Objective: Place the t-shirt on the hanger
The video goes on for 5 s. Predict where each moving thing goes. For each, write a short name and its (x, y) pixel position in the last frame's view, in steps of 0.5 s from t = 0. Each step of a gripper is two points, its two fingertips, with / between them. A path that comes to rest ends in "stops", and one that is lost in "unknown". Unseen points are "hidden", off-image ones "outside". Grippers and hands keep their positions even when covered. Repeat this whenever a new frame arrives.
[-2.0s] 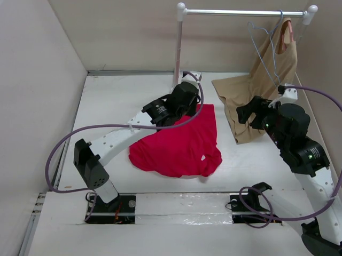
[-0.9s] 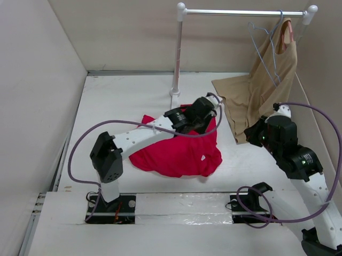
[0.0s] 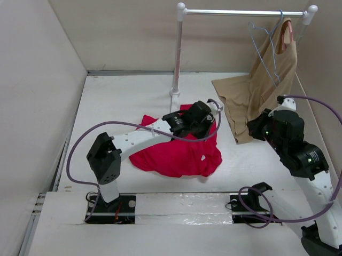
blue wire hanger: (266, 47) (266, 47) (266, 47) (265, 47) (265, 48) (260, 46) (254, 43) (257, 46) (257, 47) (260, 49) (259, 46)
robot's left gripper: (207, 134)/(208, 135) (199, 127)/(201, 128) (184, 121)/(187, 122) (181, 120)/(183, 121) (181, 120)/(183, 121) (182, 120)/(185, 122) (192, 132)/(194, 134) (195, 141)/(198, 144) (196, 146)/(200, 150) (195, 152)/(196, 153) (185, 153)/(187, 154)
robot's right gripper: (249, 121)/(249, 121) (265, 50)/(265, 50) (269, 37)/(279, 40) (259, 42)/(265, 43) (262, 42)/(265, 42) (254, 48)/(267, 50) (260, 42)/(270, 44) (234, 105)/(234, 105) (215, 145)/(220, 147) (213, 141)/(213, 141) (205, 117)/(205, 117)

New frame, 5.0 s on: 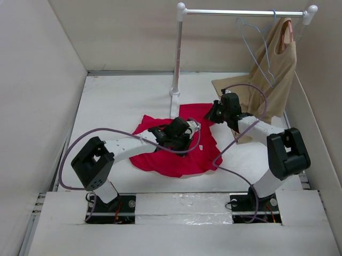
robot's left gripper: (185, 153)/(187, 154) (200, 134)/(203, 137) (200, 135)/(204, 138) (198, 136)/(201, 139) (200, 138)/(202, 140) (200, 139)/(201, 140) (204, 130)/(206, 131) (199, 140)/(201, 142) (198, 138)/(200, 139) (197, 136)/(198, 137) (200, 130)/(201, 131)
robot's right gripper: (205, 117)/(205, 117) (213, 119)/(213, 119) (225, 139)/(225, 139) (227, 142)/(227, 142) (226, 142)/(230, 143) (227, 143)/(227, 143) (221, 141)/(223, 142) (218, 141)/(218, 141) (218, 140)/(219, 140) (218, 141)/(218, 141) (214, 139)/(218, 140)

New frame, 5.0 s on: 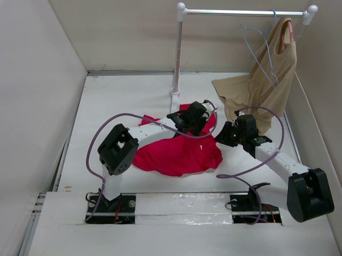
red t-shirt: (177, 142) (177, 142) (177, 142) (177, 142) (177, 142) (177, 142) (175, 142) (169, 141) (169, 143) (173, 142) (173, 144)
robot's left gripper: (200, 130)/(201, 131) (204, 129)/(205, 130) (198, 124)/(199, 124) (193, 120)/(201, 124) (200, 123)/(210, 131) (202, 121)/(208, 126) (199, 117)/(201, 118) (168, 99)/(170, 100) (188, 121)/(190, 122) (196, 113)/(198, 114) (200, 117)/(202, 118)
robot's right gripper: (214, 139)/(218, 140) (204, 133)/(210, 133) (203, 123)/(203, 123) (206, 123)/(206, 123) (208, 125)/(208, 125) (209, 124)/(209, 124) (209, 123)/(209, 123) (172, 105)/(172, 105) (201, 121)/(201, 121) (207, 112)/(207, 112) (211, 115)/(221, 116)

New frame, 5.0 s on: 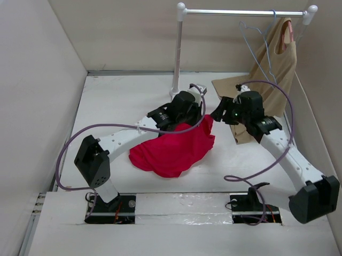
red t-shirt: (173, 144) (173, 144) (173, 144) (173, 144) (173, 144) (173, 143) (173, 143) (173, 141) (173, 139) (173, 138) (173, 136)
blue wire hanger: (260, 47) (261, 47) (260, 47) (261, 48) (264, 49) (258, 47) (258, 55) (237, 97) (233, 123) (230, 139) (225, 133)
robot's left gripper: (200, 117)/(202, 118) (204, 118)/(206, 119) (204, 118)/(206, 119) (203, 119)/(204, 120) (201, 119)/(203, 120) (200, 117)/(201, 118) (197, 114)/(199, 115) (195, 104)/(196, 104) (198, 96)/(199, 96) (199, 96)/(200, 97) (200, 98)/(201, 99)
robot's right gripper: (211, 115)/(221, 116) (250, 63)/(250, 63) (272, 36)/(283, 39) (261, 43)/(265, 43) (260, 43)/(263, 43) (259, 42)/(259, 42) (261, 50)/(261, 50) (241, 93)/(241, 93) (240, 133)/(240, 133) (234, 136)/(234, 136) (220, 130)/(220, 130)

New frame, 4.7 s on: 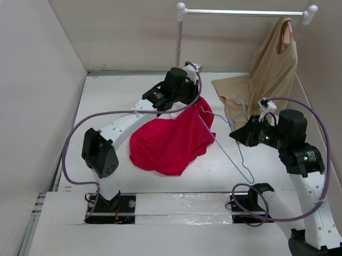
red t-shirt: (173, 138) (172, 135) (171, 132) (171, 127) (174, 116) (181, 94) (182, 88) (181, 90) (182, 92) (182, 93) (180, 97)
blue wire hanger: (228, 137) (224, 131) (214, 122) (200, 108) (195, 90) (194, 73) (194, 67) (194, 67) (196, 69) (192, 69) (184, 71)
robot's left gripper: (199, 98)/(201, 99) (194, 95)/(196, 96) (189, 86)/(191, 87) (195, 84)/(196, 85) (195, 84)/(196, 85) (190, 87)/(192, 88) (190, 85)/(195, 87) (180, 43)/(191, 43) (189, 50)/(202, 46) (198, 51)/(201, 50) (185, 63)/(187, 62)
robot's right gripper: (230, 133)/(230, 133) (220, 127)/(220, 127) (229, 114)/(229, 114) (204, 107)/(204, 107) (193, 87)/(193, 87) (205, 71)/(205, 71) (201, 65)/(201, 65) (206, 65)/(206, 65) (202, 69)/(202, 69) (192, 73)/(192, 73) (194, 84)/(202, 81)

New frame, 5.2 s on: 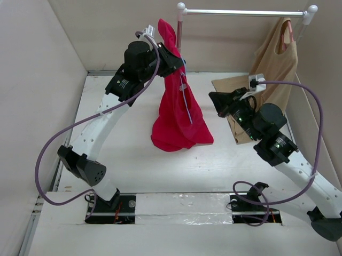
red t-shirt: (178, 99) (179, 99) (180, 99) (179, 96) (179, 92) (181, 103) (177, 118) (175, 128) stops
blue wire hanger: (179, 74) (180, 75) (181, 77) (181, 71) (182, 67) (184, 79) (182, 97) (181, 112) stops
robot's left gripper: (183, 62)/(185, 61) (185, 64)/(187, 63) (187, 66)/(188, 65) (186, 59)/(187, 58) (187, 50)/(188, 49) (190, 54)/(191, 53) (188, 81)/(189, 79) (187, 103)/(188, 102) stops
robot's right gripper: (209, 92)/(209, 92) (199, 120)/(207, 116) (192, 116)/(196, 112) (196, 117)/(196, 117) (195, 133)/(195, 133) (197, 127)/(197, 127) (187, 138)/(187, 138) (186, 136)/(195, 132) (179, 134)/(186, 131) (181, 132)/(182, 132) (184, 130)/(184, 130)

